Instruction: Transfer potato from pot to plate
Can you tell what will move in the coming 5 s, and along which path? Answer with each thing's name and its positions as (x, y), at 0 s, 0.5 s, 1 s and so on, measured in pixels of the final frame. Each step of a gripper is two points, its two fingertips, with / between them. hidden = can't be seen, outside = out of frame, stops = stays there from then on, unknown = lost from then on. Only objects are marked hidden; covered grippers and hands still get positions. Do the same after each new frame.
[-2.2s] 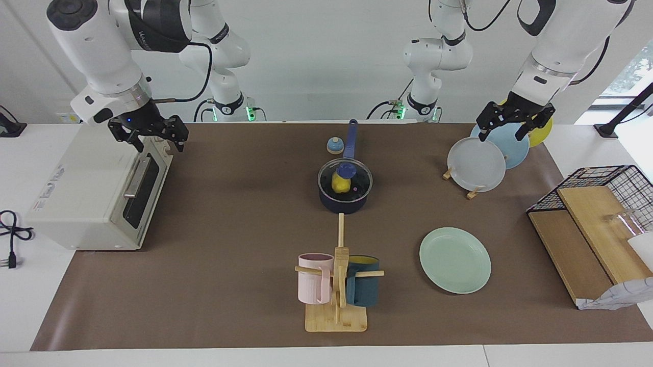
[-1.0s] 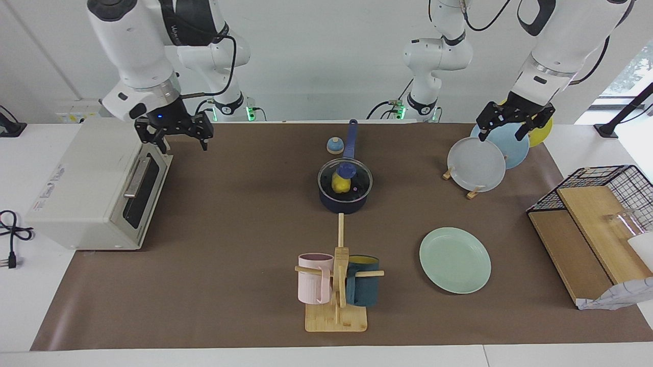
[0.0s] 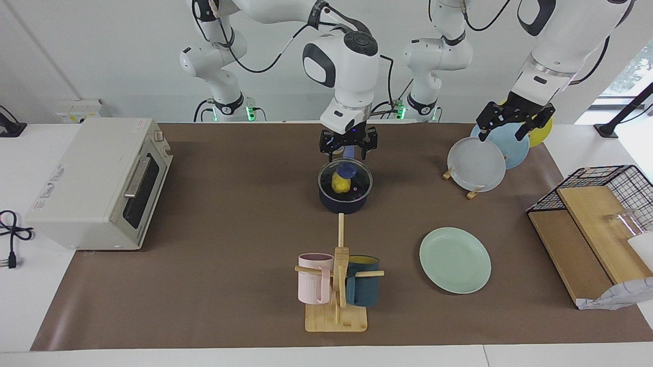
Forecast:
glass lid with blue knob: (345, 178) (345, 178) (345, 178) (345, 178) (345, 178) (345, 178) (345, 178) (343, 177) (300, 200) (234, 225) (203, 238)
robot's left gripper: (484, 138)/(518, 137) (484, 138)/(518, 137) (484, 138)/(518, 137) (484, 138)/(518, 137) (485, 138)/(519, 137) (485, 138)/(519, 136) (485, 138)/(519, 137) (485, 138)/(519, 137) (486, 139)/(520, 137) (451, 139)/(484, 137) (381, 145)/(411, 143)
robot's right gripper: (331, 161)/(361, 159) (335, 173)/(364, 171) (331, 180)/(360, 177) (331, 179)/(359, 176) (334, 178)/(359, 175) (335, 178)/(357, 176) (336, 179)/(355, 177) (336, 177)/(355, 175) (295, 194)/(316, 190) (213, 230)/(235, 224) (189, 239)/(210, 234)

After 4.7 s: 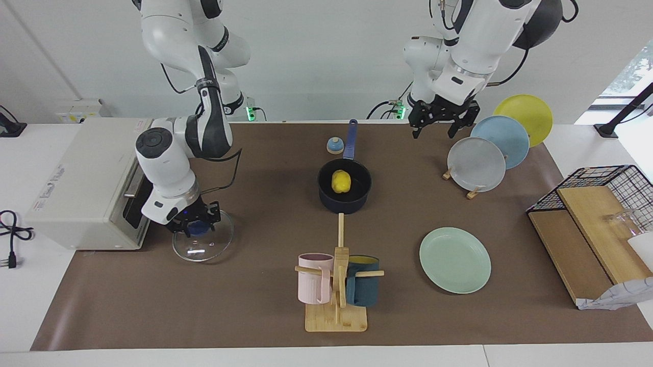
yellow potato: (341, 181) (341, 181) (341, 181) (341, 181) (341, 181) (341, 182) (343, 182) (344, 182) (354, 176) (401, 178) (453, 209)
robot's left gripper: (417, 136)/(450, 136) (360, 149)/(389, 148) (342, 160)/(370, 158) (339, 172)/(366, 170) (334, 180)/(360, 178) (329, 182)/(355, 179) (332, 183)/(352, 180) (334, 183)/(350, 181) (338, 175)/(356, 172) (396, 175)/(415, 173) (446, 209)/(465, 208)
robot's right gripper: (190, 235)/(212, 230) (190, 240)/(211, 235) (184, 238)/(215, 230) (168, 194)/(202, 188) (159, 156)/(195, 151) (155, 156)/(192, 153) (148, 156)/(185, 154) (147, 155)/(184, 153) (144, 150)/(182, 148) stops

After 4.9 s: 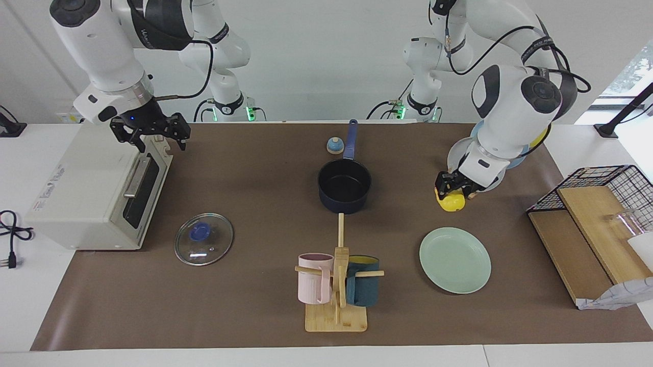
yellow potato: (451, 199) (457, 240) (455, 250) stops
robot's left gripper: (442, 197)/(462, 196) (447, 237)/(467, 236) (445, 247)/(464, 247) (442, 246)/(469, 247) (477, 218)/(508, 217) (499, 157)/(534, 154) (494, 138)/(527, 135) stops

